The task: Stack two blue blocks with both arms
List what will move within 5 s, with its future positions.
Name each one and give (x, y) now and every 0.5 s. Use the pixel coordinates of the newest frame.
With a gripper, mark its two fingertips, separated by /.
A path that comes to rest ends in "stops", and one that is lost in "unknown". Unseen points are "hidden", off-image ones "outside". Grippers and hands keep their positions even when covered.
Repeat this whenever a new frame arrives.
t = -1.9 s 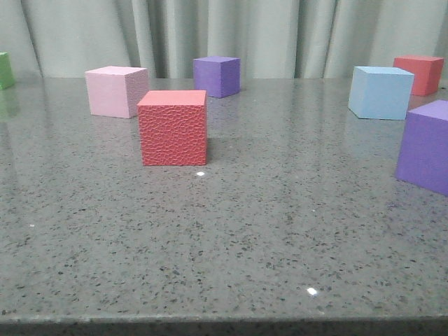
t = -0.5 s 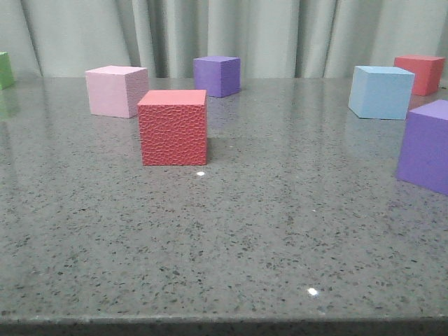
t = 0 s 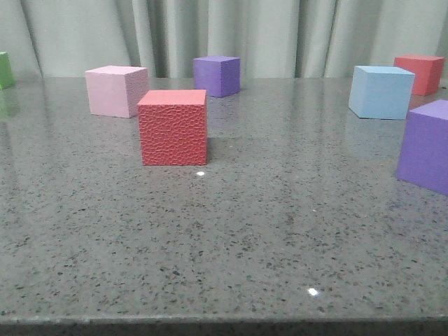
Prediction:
light blue block: (382, 92) (382, 92) (382, 92) (382, 92) (382, 92) (382, 92) (383, 93) (348, 74) (258, 40) (236, 68) (222, 91)
robot's right gripper: outside outside outside outside (370, 22)/(421, 26) (364, 60)/(411, 63) (358, 82)/(398, 86) (345, 69)/(381, 74) (235, 24)/(271, 34) (203, 62)/(239, 71) (196, 68)/(238, 80)

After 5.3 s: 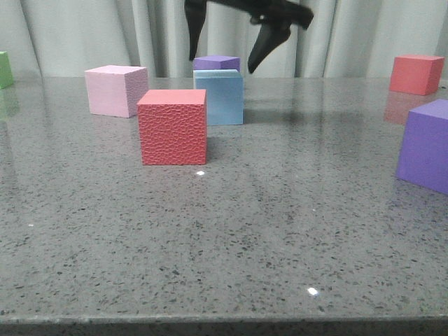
light blue block: hidden hidden hidden hidden hidden hidden (56, 1) (174, 9) (212, 37) (210, 45) (214, 49)
robot's left gripper: outside outside outside outside outside outside outside outside (190, 10)/outside (182, 15)/(217, 0) outside
robot's right gripper: (198, 52)/(241, 65) outside outside outside outside outside outside outside outside outside outside

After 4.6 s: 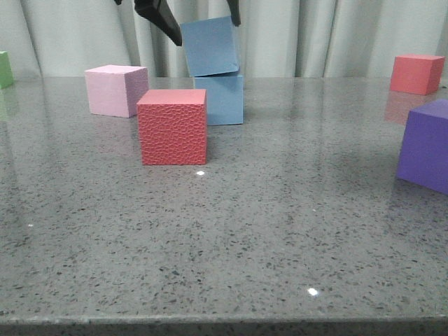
robot's left gripper: (180, 17)/outside outside outside outside outside outside outside outside outside outside outside

